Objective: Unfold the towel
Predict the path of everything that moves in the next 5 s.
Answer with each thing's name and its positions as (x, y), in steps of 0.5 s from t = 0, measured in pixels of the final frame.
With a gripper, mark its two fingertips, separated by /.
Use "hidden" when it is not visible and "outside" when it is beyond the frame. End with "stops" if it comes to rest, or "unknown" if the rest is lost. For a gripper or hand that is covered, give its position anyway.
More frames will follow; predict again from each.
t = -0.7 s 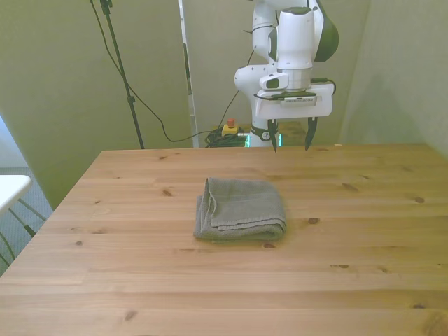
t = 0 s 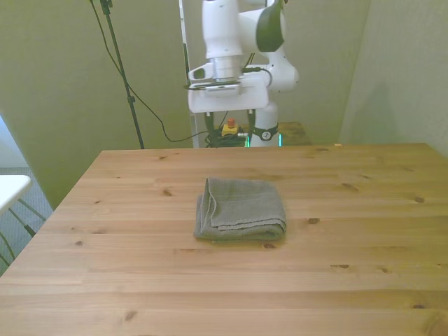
grey towel: (240, 210) (240, 210) (240, 210) (240, 210) (240, 210) (240, 210) (240, 211) (242, 210) (253, 207) (263, 207) (272, 207)
gripper: (223, 145)/(253, 144) (183, 163)/(209, 157) (195, 179)/(219, 164) (188, 190)/(212, 177) (197, 198)/(222, 184) (200, 199)/(221, 187) (206, 195)/(214, 191) (218, 183)/(219, 183) (272, 154)/(272, 154) (306, 155)/(306, 155) (312, 163)/(312, 163)

